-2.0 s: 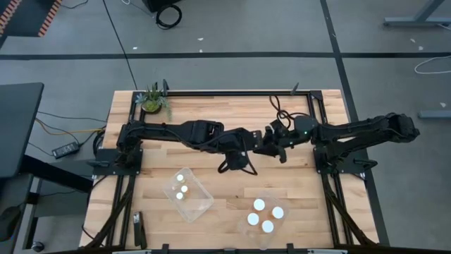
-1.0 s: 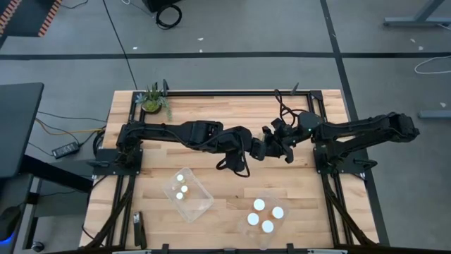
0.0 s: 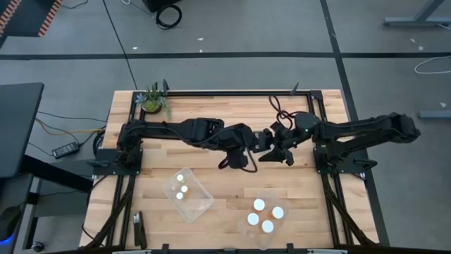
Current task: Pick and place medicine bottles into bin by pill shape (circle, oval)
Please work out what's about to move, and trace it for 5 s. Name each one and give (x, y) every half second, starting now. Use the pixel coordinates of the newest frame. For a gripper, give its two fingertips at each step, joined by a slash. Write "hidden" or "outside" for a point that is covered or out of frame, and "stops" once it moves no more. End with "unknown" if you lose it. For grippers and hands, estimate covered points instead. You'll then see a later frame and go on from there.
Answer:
small white-capped medicine bottle: (256, 143) (260, 148) (267, 151) (272, 154) (274, 155) (275, 155) (275, 154) (275, 153) (275, 152) stops
robot's left gripper: (259, 142)/(254, 142) (259, 146)/(256, 151) (270, 131)/(270, 137) (272, 153)/(271, 158) (273, 152)/(273, 157) (275, 150)/(275, 155) (276, 149)/(276, 154) (275, 150)/(275, 155) (275, 150)/(275, 155) (271, 145)/(272, 154) (269, 142)/(270, 157)
robot's right gripper: (258, 160)/(253, 152) (265, 142)/(264, 131) (262, 143)/(263, 131) (265, 153)/(264, 142) (266, 158)/(266, 148) (266, 161)/(265, 150) (265, 156)/(265, 150) stops

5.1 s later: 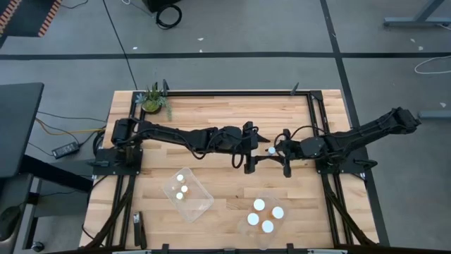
small white-capped medicine bottle: (271, 152) (263, 152) (256, 153) (255, 154) (250, 160) (242, 170) hidden hidden hidden (203, 198) (199, 198)
robot's left gripper: (269, 141)/(270, 156) (264, 143)/(266, 156) (259, 146)/(260, 159) (258, 149)/(258, 157) (256, 153)/(256, 158) (245, 166)/(246, 172) (240, 179)/(240, 184) (229, 187)/(230, 192) (214, 193)/(215, 198) (203, 196)/(204, 201) (200, 197)/(202, 203)
robot's right gripper: (265, 156)/(266, 151) (258, 156)/(259, 151) (254, 159)/(254, 154) (253, 160)/(253, 155) (254, 163)/(254, 155) (261, 164)/(261, 154) (268, 157)/(268, 146) stops

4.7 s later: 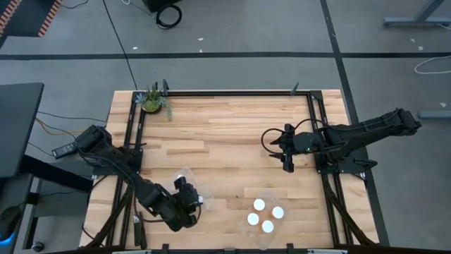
robot's left gripper: (201, 197)/(203, 202) (199, 197)/(201, 202) (199, 197)/(200, 203) (198, 195)/(200, 204) (198, 194)/(201, 205) (199, 187)/(202, 198) (206, 176)/(208, 185) (212, 162)/(213, 170) (216, 158)/(215, 165) (211, 151)/(210, 157) (195, 147)/(194, 152)
robot's right gripper: (269, 156)/(270, 145) (269, 156)/(270, 145) (269, 156)/(270, 145) (269, 156)/(270, 145) (269, 156)/(270, 145) (270, 156)/(270, 145) (276, 150)/(276, 138) (281, 147)/(281, 136) (289, 149)/(287, 139) stops

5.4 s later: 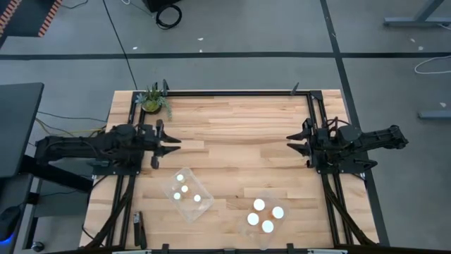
robot's left gripper: (182, 142)/(182, 147) (175, 145)/(174, 151) (176, 151)/(175, 155) stops
robot's right gripper: (287, 144)/(286, 138) (284, 147)/(283, 144) (283, 142)/(283, 139) (282, 145)/(282, 142) (279, 147)/(280, 143) (279, 148)/(279, 145) (278, 152)/(278, 148) stops

